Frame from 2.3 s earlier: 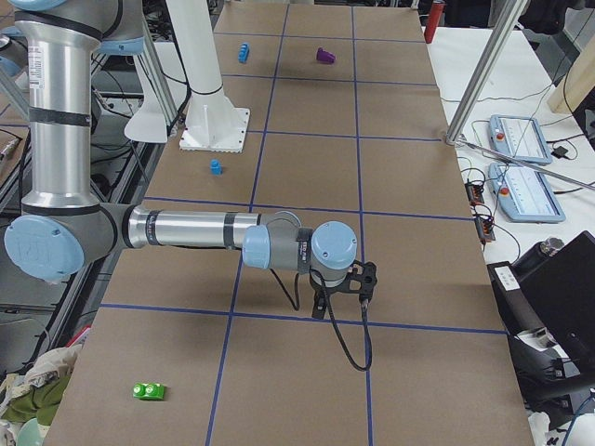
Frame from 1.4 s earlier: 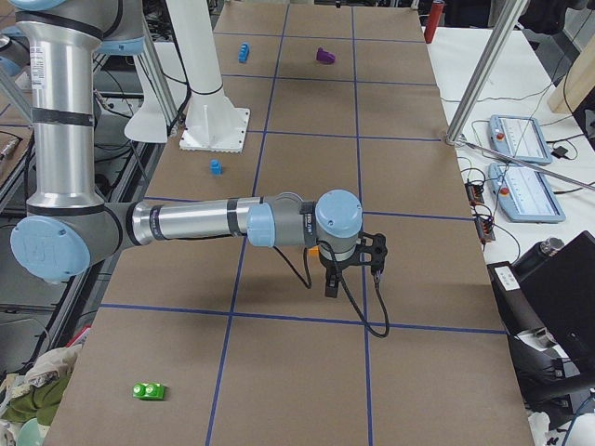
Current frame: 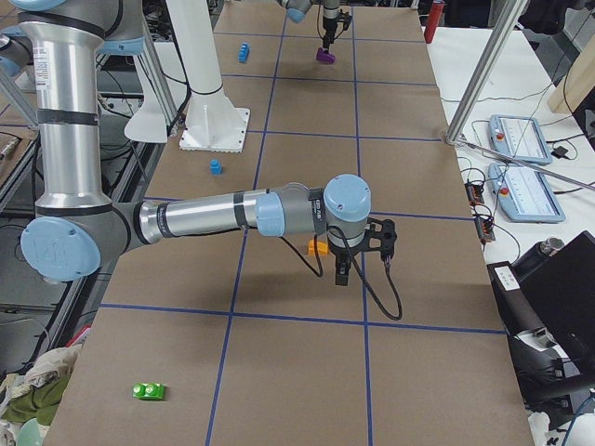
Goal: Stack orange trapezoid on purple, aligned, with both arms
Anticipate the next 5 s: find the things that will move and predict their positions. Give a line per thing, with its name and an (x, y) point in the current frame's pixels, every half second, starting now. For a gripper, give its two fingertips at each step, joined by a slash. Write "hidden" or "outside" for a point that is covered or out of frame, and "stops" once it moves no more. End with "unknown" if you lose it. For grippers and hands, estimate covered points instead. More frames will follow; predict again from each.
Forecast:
purple trapezoid block: (325, 57) (325, 57) (325, 55) (325, 53) (335, 61) (338, 82) (336, 109) (334, 131) stops
robot's left gripper: (331, 46)/(326, 55) (328, 51)/(322, 60) (324, 55)/(321, 60) (324, 53)/(321, 56) (336, 61)/(335, 65) (337, 96)/(336, 101) (337, 122)/(336, 127) (330, 130)/(329, 135) (334, 125)/(333, 136) (345, 113)/(344, 126) (358, 78)/(356, 91)
robot's right gripper: (346, 245)/(343, 278) (346, 245)/(343, 277) (345, 245)/(342, 277) (346, 244)/(343, 277) (345, 243)/(343, 276) (347, 243)/(345, 276) (347, 243)/(346, 276) (348, 241)/(347, 273) (348, 238)/(348, 270) (350, 231)/(349, 260) (338, 222)/(336, 247)

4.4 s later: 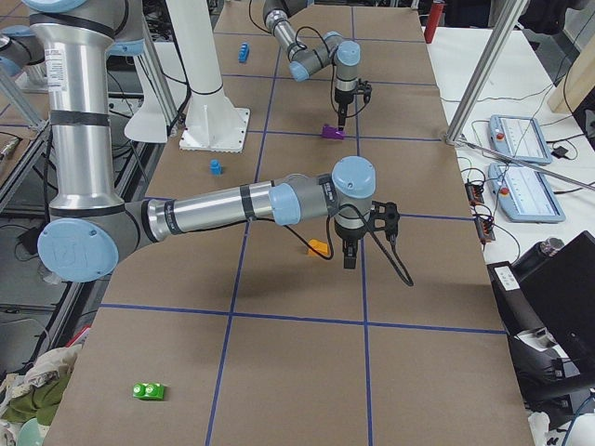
orange trapezoid block: (318, 248) (318, 248) (318, 248) (318, 248) (318, 248) (318, 245) (319, 234) (326, 197) (334, 148) (337, 123) (335, 120)
robot's left gripper: (342, 118)/(340, 131) (356, 89)/(355, 101) (358, 56)/(354, 68) (356, 51)/(353, 63) (356, 51)/(352, 63) (355, 51)/(352, 63) (353, 50)/(349, 62) (353, 44)/(350, 56) (353, 33)/(349, 45) (355, 12)/(349, 23) (353, 9)/(347, 19)
robot's right gripper: (350, 234)/(349, 265) (342, 222)/(341, 247) (327, 235)/(327, 258) (320, 238)/(320, 261) (318, 238)/(317, 261) (315, 238)/(314, 255) (314, 232)/(314, 240) (328, 194)/(327, 201) (338, 136)/(337, 142) (328, 106)/(326, 110) (331, 105)/(328, 109)

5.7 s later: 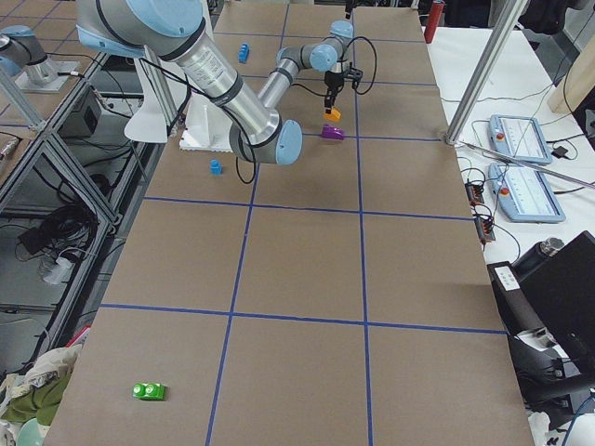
robot's left gripper: (353, 9)/(347, 20) (353, 9)/(347, 20) (353, 9)/(347, 20) (353, 9)/(347, 20) (353, 9)/(347, 20) (353, 9)/(347, 19) (353, 9)/(347, 19) (354, 9)/(348, 19) (355, 7)/(349, 17) outside/(350, 4) outside
robot's right gripper: (330, 111)/(328, 115) (328, 117)/(326, 121) (327, 119)/(325, 123) (327, 119)/(325, 123) (330, 119)/(328, 123) (331, 120)/(330, 124) (331, 121)/(330, 125) (333, 119)/(330, 126) (342, 104)/(337, 117) (359, 103)/(356, 119) (367, 180)/(371, 204)

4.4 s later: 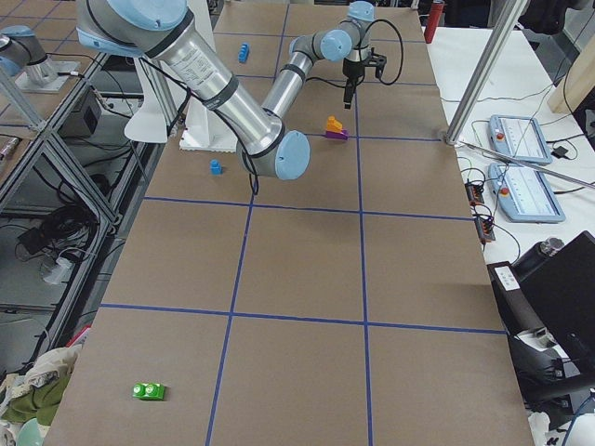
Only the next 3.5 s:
robot's left gripper: outside/(350, 8) outside outside outside outside stops
robot's right gripper: (354, 96)/(350, 111) (369, 158)/(372, 179) (356, 224)/(357, 252) (342, 251)/(340, 282) (327, 280)/(326, 313) (321, 286)/(320, 319) stops

